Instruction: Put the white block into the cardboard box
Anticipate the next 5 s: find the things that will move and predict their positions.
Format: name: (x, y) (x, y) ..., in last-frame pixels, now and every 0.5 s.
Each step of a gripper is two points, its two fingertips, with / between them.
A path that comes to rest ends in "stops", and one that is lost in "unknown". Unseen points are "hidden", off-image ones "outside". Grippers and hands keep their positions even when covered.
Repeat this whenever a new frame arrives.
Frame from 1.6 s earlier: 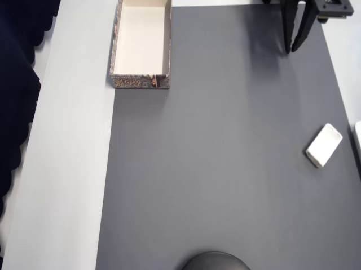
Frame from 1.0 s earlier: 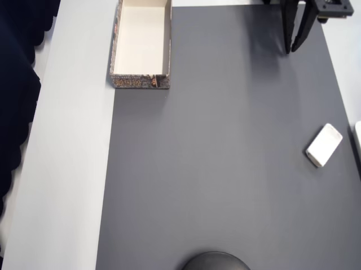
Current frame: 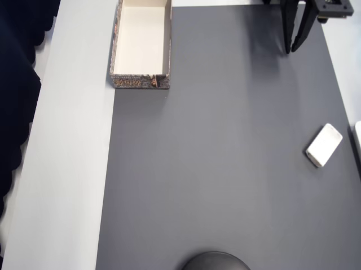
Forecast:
black robot gripper: (288, 53)/(293, 51) (288, 53)/(293, 51) (289, 53)/(294, 52) (291, 52)/(296, 51) (301, 56)/(307, 54) (314, 77)/(320, 75) (323, 99)/(329, 98) (329, 117)/(335, 116) (331, 131)/(338, 130) (331, 133)/(339, 132) (330, 128)/(337, 129)

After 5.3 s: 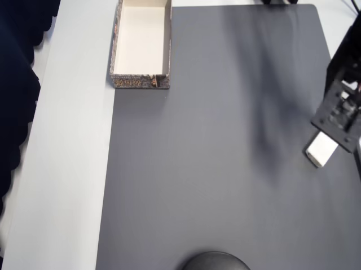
black robot gripper: (328, 124)/(335, 127) (330, 123)/(336, 128) (328, 124)/(335, 129) (328, 124)/(341, 135) (325, 127)/(343, 142) (323, 128)/(343, 145) (319, 128)/(342, 147) (316, 125)/(340, 145) (317, 128)/(341, 148) (316, 129)/(341, 150) (314, 130)/(340, 152)

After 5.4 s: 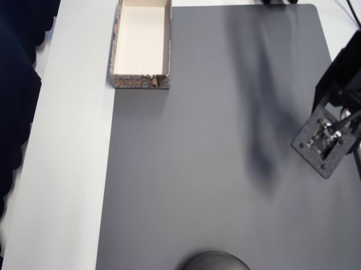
white block: (324, 146) (324, 146) (324, 146) (324, 146) (324, 146) (324, 146) (323, 142) (324, 110) (319, 73) (280, 53) (225, 26)
black robot gripper: (312, 130)/(340, 154) (312, 133)/(340, 156) (311, 135)/(339, 157) (311, 137)/(338, 158) (313, 139)/(336, 156) (314, 140)/(334, 154) (314, 137)/(332, 150) (314, 105)/(333, 117) (309, 67)/(328, 81) (270, 49)/(289, 64) (218, 19)/(232, 37)

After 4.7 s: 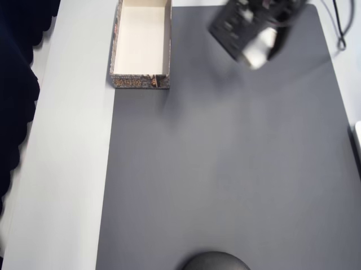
white block: (259, 48) (202, 11) (168, 2) (159, 9) (153, 13) (148, 16) (143, 17) (141, 14) (139, 15) (141, 26) (141, 38)
black robot gripper: (250, 44)/(269, 60) (196, 3)/(207, 21) (162, 0)/(172, 13) (154, 1)/(163, 20) (147, 3)/(157, 23) (142, 6)/(153, 25) (136, 9)/(150, 24) (132, 9)/(149, 17) (130, 12)/(149, 14) (132, 25)/(151, 26) (131, 36)/(150, 38)

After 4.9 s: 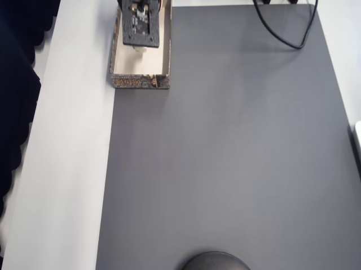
white block: (140, 37) (141, 43) (141, 46) (142, 47) stops
black robot gripper: (131, 35)/(150, 37) (131, 41)/(150, 44) (132, 44)/(151, 47) (131, 45)/(152, 48) (129, 45)/(158, 51) (124, 30)/(158, 39) (144, 20)/(173, 30) (179, 19)/(201, 28) (229, 29)/(244, 35) (289, 46)/(297, 46) (307, 54)/(313, 53)

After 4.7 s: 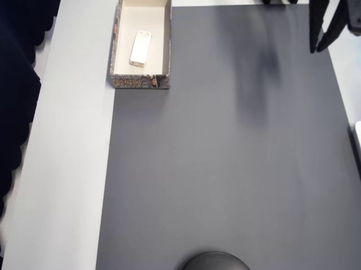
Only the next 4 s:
black robot gripper: (312, 52)/(319, 51) (303, 55)/(309, 54) (294, 58)/(299, 56) (289, 55)/(294, 53) stops

